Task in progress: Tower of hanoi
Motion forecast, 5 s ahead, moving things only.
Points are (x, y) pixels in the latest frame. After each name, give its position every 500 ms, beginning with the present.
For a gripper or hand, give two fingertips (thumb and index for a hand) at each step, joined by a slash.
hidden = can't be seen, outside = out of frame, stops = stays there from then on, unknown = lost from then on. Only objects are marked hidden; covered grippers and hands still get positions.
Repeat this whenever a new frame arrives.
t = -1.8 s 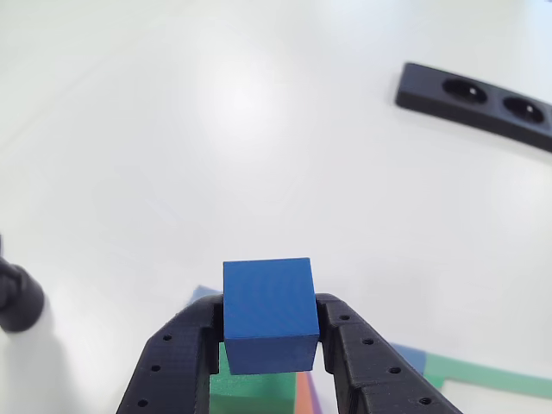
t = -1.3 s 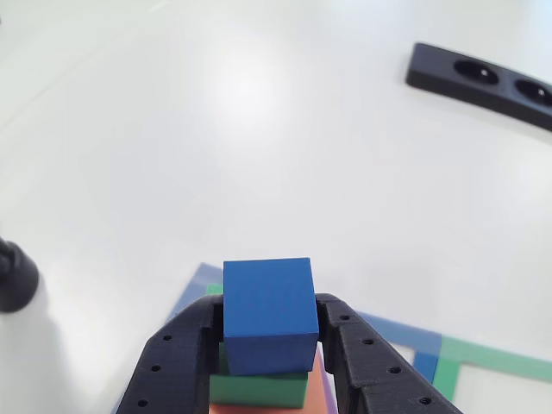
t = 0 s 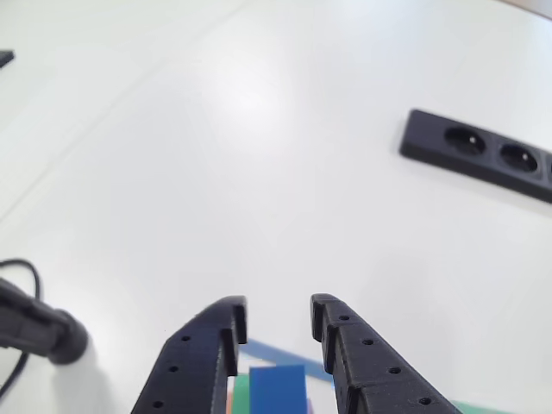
blue cube: (278, 396) (250, 279) (183, 241) (148, 227) (107, 284) (69, 359) hidden hidden hidden hidden hidden
green block: (265, 405) (242, 290) (183, 255) (160, 243) (136, 295) (103, 360) hidden hidden hidden hidden hidden
orange block: (266, 411) (246, 308) (191, 276) (181, 262) (171, 303) (138, 358) (124, 388) (116, 411) stops
purple block: (271, 412) (252, 323) (203, 293) (204, 277) (203, 303) (172, 348) (155, 376) (145, 398) (135, 403) stops
black robot gripper: (244, 299)/(313, 298) (274, 302)/(313, 298) (275, 302)/(313, 298) (276, 302)/(313, 298) (277, 302)/(313, 298) (278, 302)/(313, 298) (278, 302)/(313, 298) (278, 302)/(313, 298) (278, 302)/(313, 298) (276, 302)/(313, 298) (271, 302)/(313, 298)

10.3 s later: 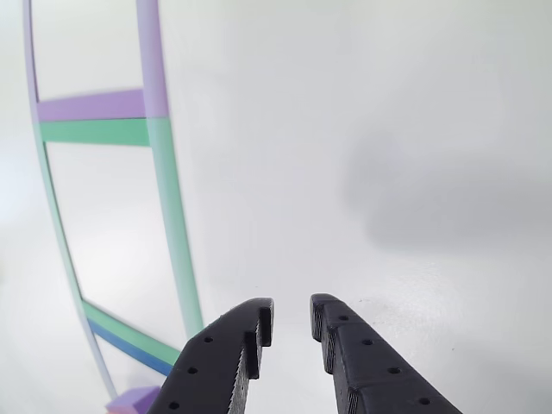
green block: hidden hidden hidden hidden hidden hidden hidden (12, 397) hidden (1, 22) hidden
orange block: (116, 412) (116, 412) (116, 412) (117, 412) (120, 412) hidden hidden (48, 392) (32, 175) (24, 29) (24, 25)
purple block: (136, 405) (136, 405) (137, 405) (138, 405) (138, 405) (140, 404) (142, 404) (110, 391) (74, 171) (68, 29) (67, 25)
human hand: outside outside (46, 412)/(77, 410) (107, 412)/(101, 404) (17, 412)/(53, 412) (75, 408)/(73, 401) (134, 402)/(92, 389) (121, 378)/(66, 355) outside outside outside

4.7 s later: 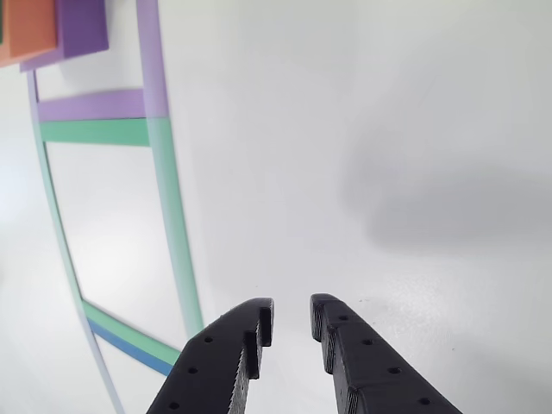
orange block: (26, 28) (23, 22) (23, 22) (23, 22) (23, 22) (23, 22) (23, 22) (23, 22) (23, 24) (57, 34) (229, 63)
purple block: (70, 28) (66, 23) (66, 23) (66, 23) (66, 23) (66, 23) (66, 23) (66, 23) (65, 25) (95, 37) (253, 76)

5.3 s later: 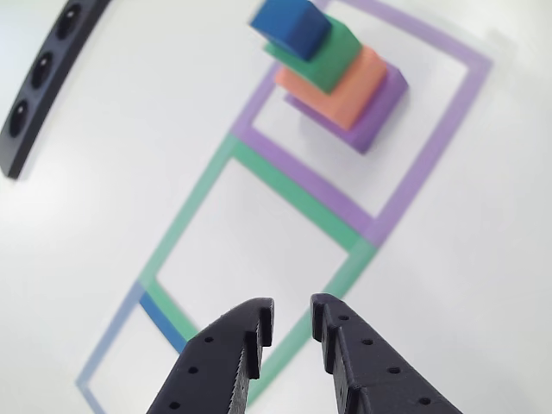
blue cube: (292, 24) (362, 127) (344, 185) (279, 187) (258, 226) (222, 304) (179, 329) (209, 326) (230, 335) (251, 335) (261, 330)
green block: (314, 52) (367, 151) (346, 203) (280, 207) (259, 252) (226, 333) (188, 366) (216, 369) (235, 380) (253, 382) (262, 378)
orange block: (332, 80) (368, 173) (345, 221) (278, 225) (255, 277) (225, 361) (190, 393) (212, 397) (225, 406) (242, 407) (255, 406)
purple block: (348, 100) (372, 187) (345, 234) (278, 239) (256, 293) (227, 379) (191, 409) (213, 410) (223, 412) (231, 412) hidden
black robot gripper: (272, 302)/(313, 298) (272, 302)/(313, 298) (265, 301)/(313, 298) (234, 299)/(313, 298) (191, 300)/(313, 298) (87, 307)/(313, 298) (48, 315)/(313, 298) (48, 315)/(313, 298) (63, 312)/(313, 298) (109, 306)/(314, 298) (164, 303)/(316, 298)

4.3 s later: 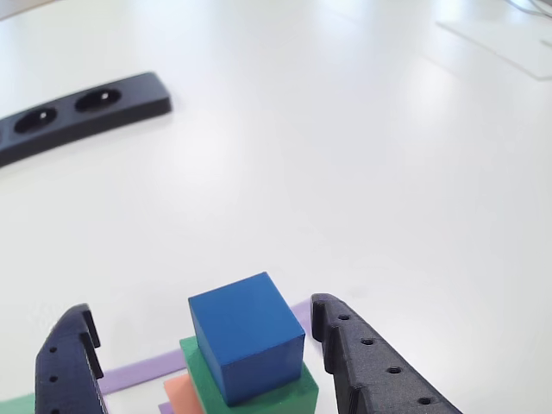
blue cube: (247, 337) (257, 332) (267, 326) stops
green block: (249, 383) (259, 380) (268, 376) (294, 344) (330, 291) (385, 226) (442, 190) (510, 199) (530, 198) hidden hidden
orange block: (236, 407) (250, 406) (264, 406) (290, 369) (324, 308) (373, 242) (425, 210) (483, 234) (510, 240) (548, 218) hidden
purple block: (231, 412) hidden hidden hidden (332, 295) (368, 252) (415, 224) (466, 259) (492, 278) (535, 277) (547, 255)
black robot gripper: (86, 307)/(313, 298) (142, 304)/(315, 298) (198, 301)/(317, 298) (220, 299)/(318, 298) (220, 299)/(318, 298) (220, 299)/(318, 298) (220, 299)/(318, 298) (220, 299)/(318, 298) (220, 299)/(318, 298) (220, 299)/(318, 298) (191, 298)/(316, 298)

